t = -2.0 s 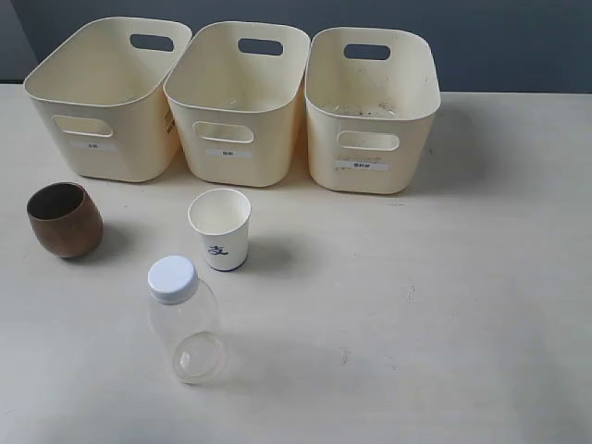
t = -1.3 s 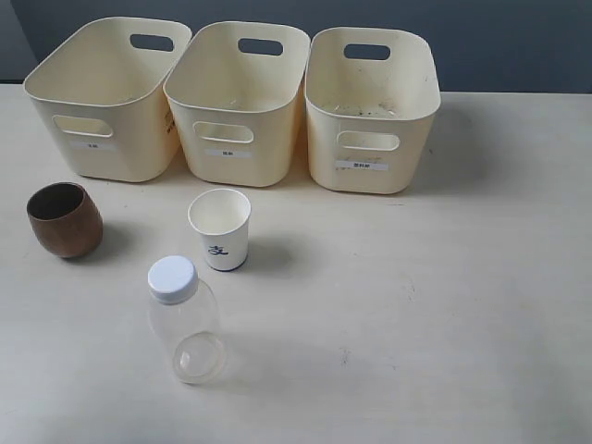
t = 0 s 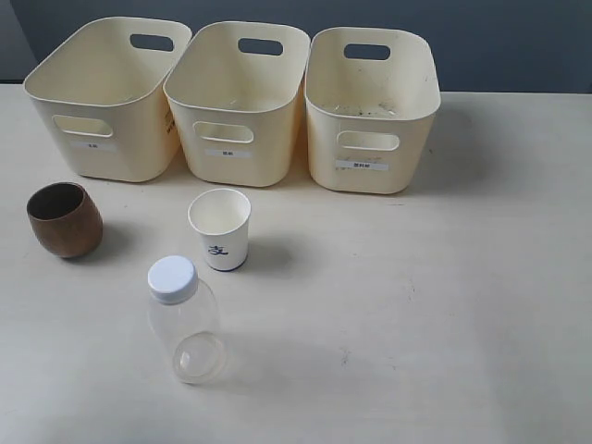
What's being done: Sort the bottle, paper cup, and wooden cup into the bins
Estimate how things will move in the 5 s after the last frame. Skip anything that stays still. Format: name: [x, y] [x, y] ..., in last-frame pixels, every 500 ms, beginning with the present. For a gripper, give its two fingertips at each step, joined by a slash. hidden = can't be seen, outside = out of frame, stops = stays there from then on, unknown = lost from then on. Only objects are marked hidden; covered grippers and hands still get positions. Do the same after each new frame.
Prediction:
robot's right gripper: outside outside outside [164, 111]/[164, 111] [220, 248]/[220, 248] [181, 326]/[225, 247] [154, 327]/[203, 235] [146, 316]/[194, 235] [151, 318]/[198, 239] [150, 317]/[198, 238] [144, 306]/[179, 252]

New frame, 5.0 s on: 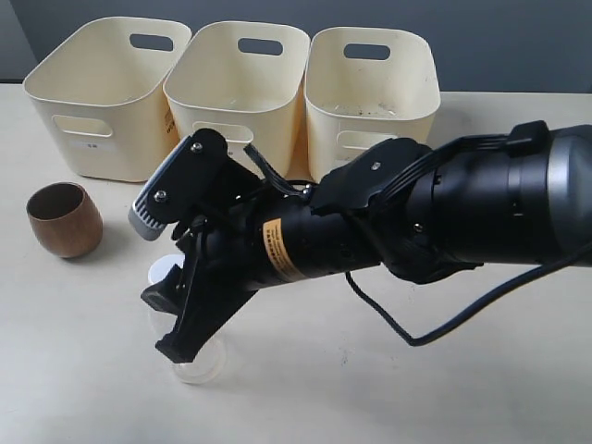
clear plastic bottle with white cap: [186, 319] [176, 262] [325, 39] [358, 28] [355, 52] [351, 80] [356, 86] [354, 91] [352, 90] [350, 87] [347, 85]
robot's right gripper: [144, 306]/[179, 252] [138, 253]/[169, 204] outside outside [333, 11]/outside [329, 45]/[359, 31] [345, 53]/[375, 45] [344, 61]/[374, 53] [336, 62]/[376, 52] [328, 28]/[371, 18] [261, 5]/outside

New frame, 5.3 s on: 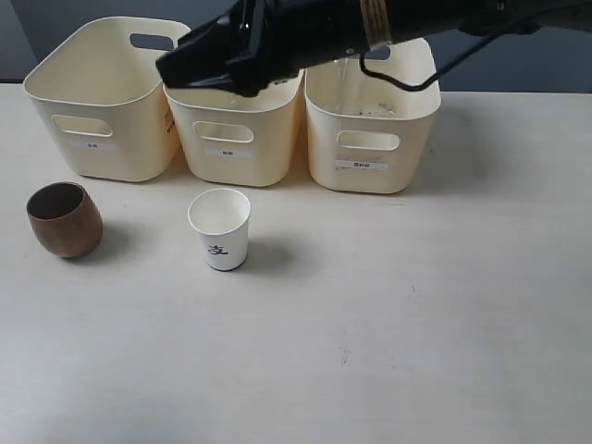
white paper cup: [220, 228] [220, 228] [220, 228] [220, 228] [220, 228] [211, 190] [196, 86] [204, 2] hidden hidden [223, 121]
robot's right gripper: [157, 78]/[178, 55] [164, 252]/[184, 205] [195, 261]/[215, 219] [208, 253]/[227, 211] [208, 253]/[227, 211] [215, 241]/[218, 234] [178, 76]/[179, 75] outside [178, 21]/[179, 20] [214, 79]/[215, 78] [211, 90]/[232, 74]

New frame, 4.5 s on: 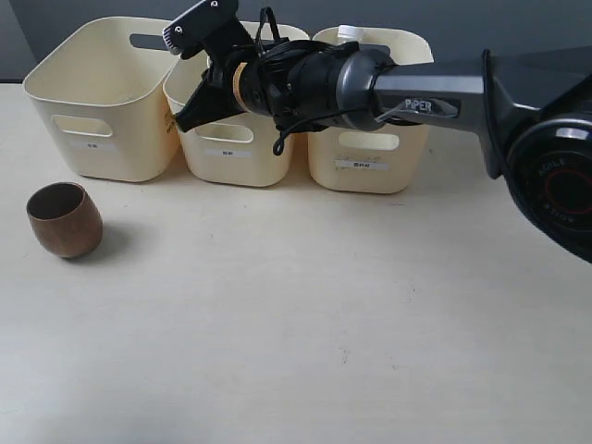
clear plastic bottle with white cap: [347, 81] [347, 81] [347, 81] [348, 81] [352, 87] [357, 97] [363, 107] stops
robot's right gripper: [214, 79]/[215, 78] [211, 90]/[232, 74] [139, 44]/[165, 27] outside [2, 235]/[16, 187] [33, 258]/[45, 213] [41, 250]/[52, 204] [46, 245]/[55, 200] [47, 250]/[55, 208] [51, 233]/[52, 226] [54, 227]/[55, 220]

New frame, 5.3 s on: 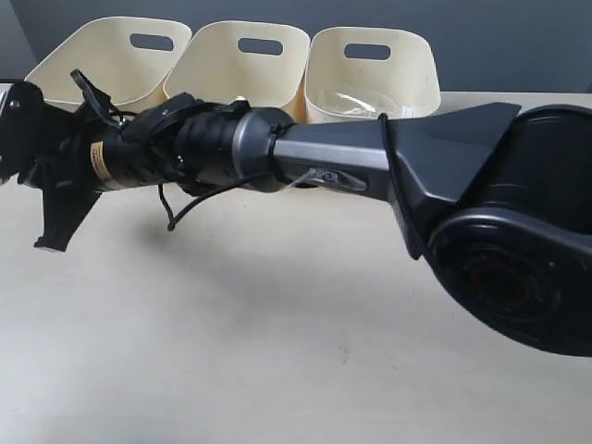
brown wooden cup: hidden [53, 16] [96, 59] [117, 73] hidden hidden hidden hidden [161, 92] stops
robot's right gripper: [22, 176]/[24, 169] [32, 24]/[37, 17] [76, 63]/[80, 58] [98, 72]/[102, 68] [109, 84]/[113, 80] [103, 89]/[118, 75] [96, 82]/[111, 67] outside outside outside outside

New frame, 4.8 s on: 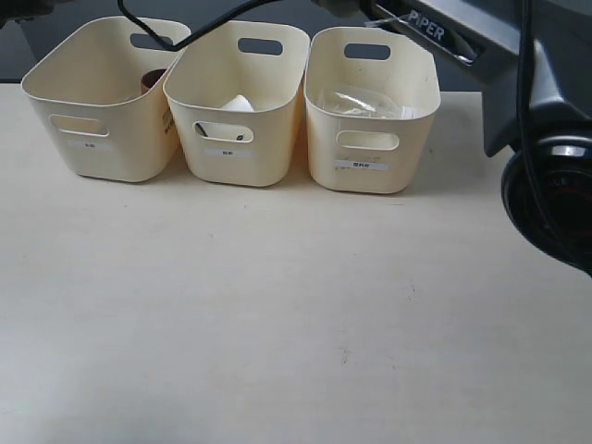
robot's right gripper: outside outside [160, 16]/[189, 5] [472, 67]/[503, 59] outside outside outside outside outside outside outside

